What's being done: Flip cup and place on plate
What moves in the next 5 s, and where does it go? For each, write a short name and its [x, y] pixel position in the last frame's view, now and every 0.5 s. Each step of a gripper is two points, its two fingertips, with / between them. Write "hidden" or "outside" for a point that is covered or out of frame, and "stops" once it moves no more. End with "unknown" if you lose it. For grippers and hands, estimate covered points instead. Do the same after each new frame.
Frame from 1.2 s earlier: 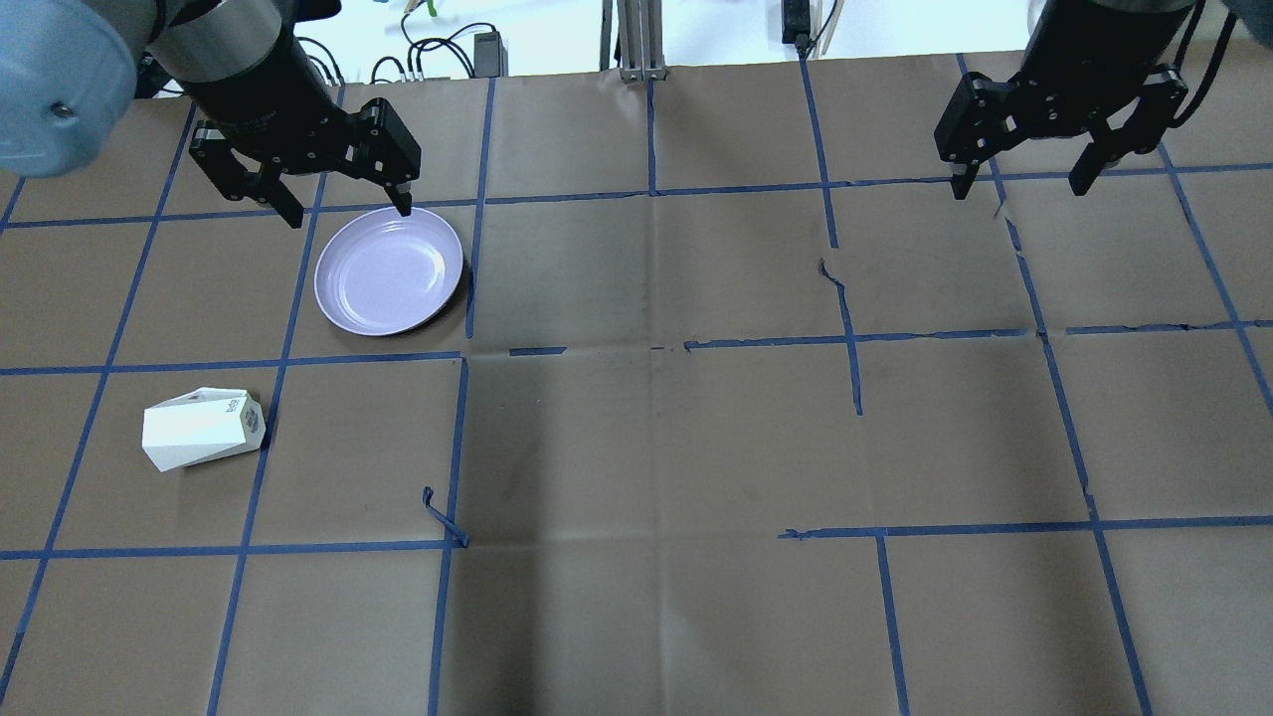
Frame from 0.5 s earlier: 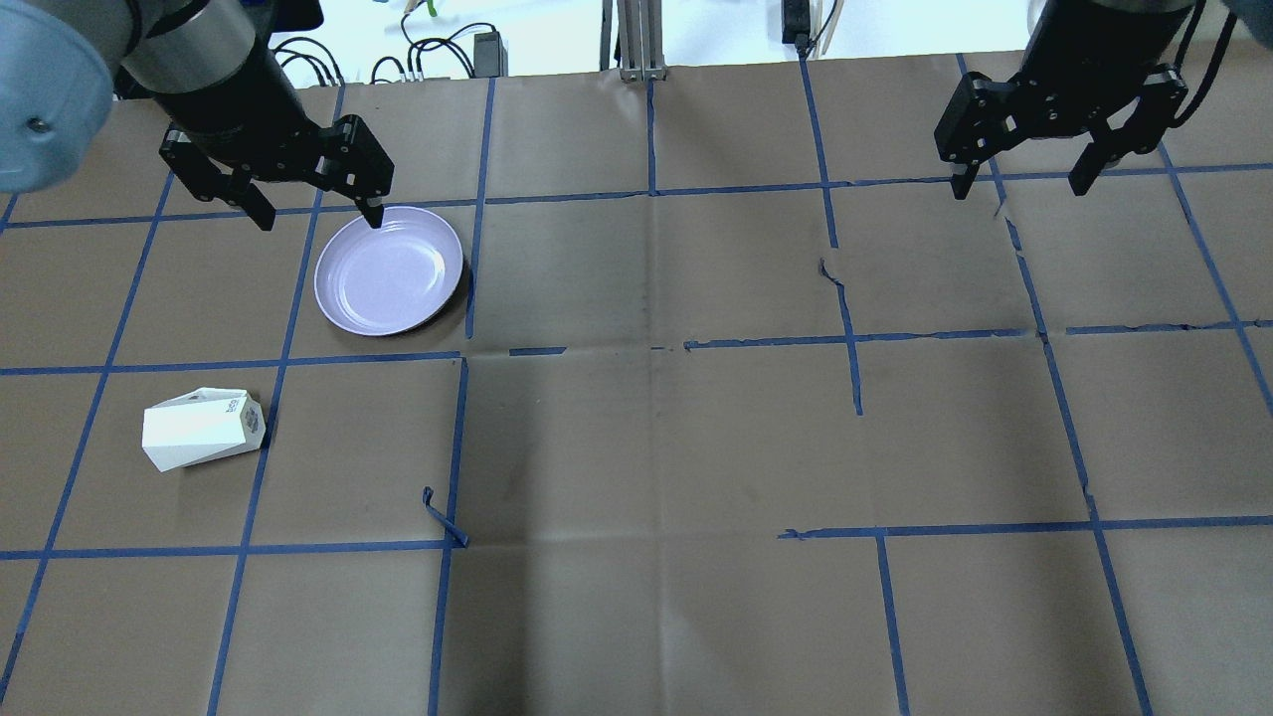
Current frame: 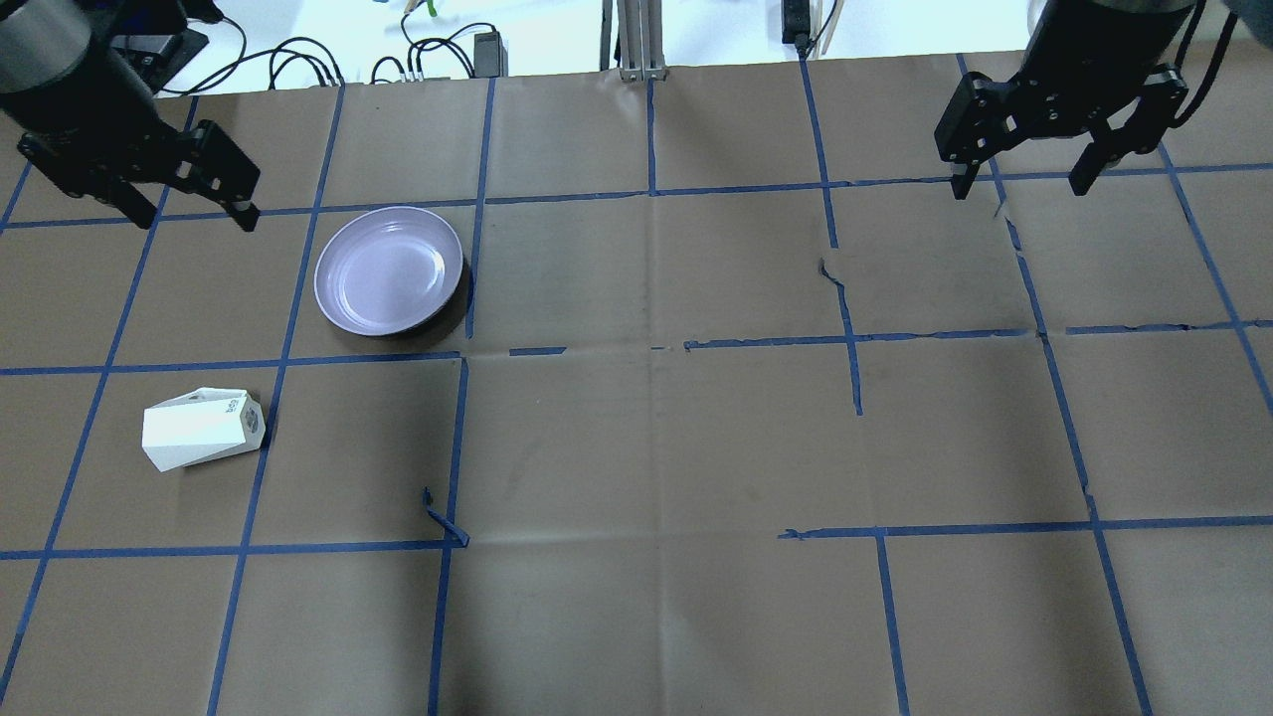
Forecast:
white faceted cup: [203, 428] [203, 428] [203, 428] [203, 428] [203, 428] [202, 427] [196, 423] [189, 361] [189, 286] [277, 255] [336, 264]
robot's left gripper: [125, 225]/[220, 230] [14, 281]/[93, 286] [16, 350]/[68, 332] [67, 384]/[94, 364] [126, 411]/[135, 392] [171, 423]/[166, 403] [179, 414]/[177, 407] [146, 358]/[145, 357] [187, 279]/[188, 279] [319, 241]/[322, 241] [374, 259]/[376, 260]

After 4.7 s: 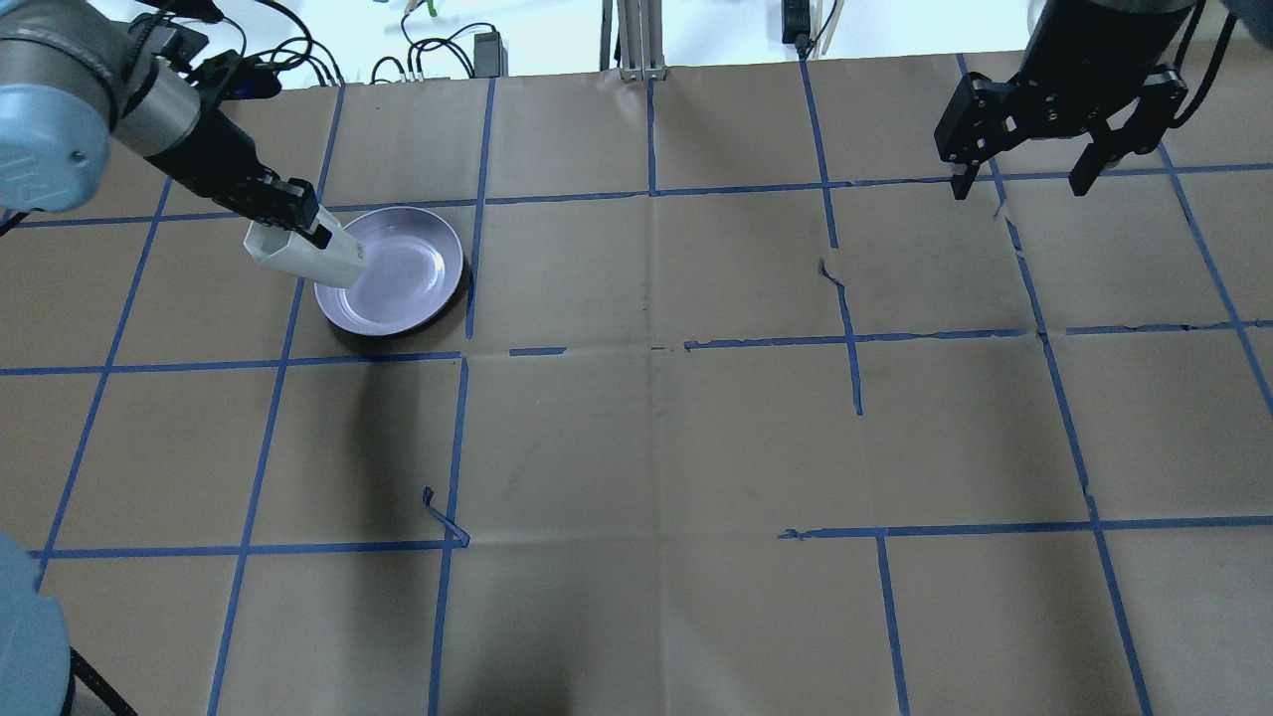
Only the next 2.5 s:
white faceted cup: [306, 249] [356, 273] [369, 279] stops
robot's left gripper: [350, 244]/[353, 245] [379, 269]/[382, 270] [390, 274]/[394, 276] [381, 272]/[405, 283] [358, 235]/[417, 258] [346, 221]/[421, 239]

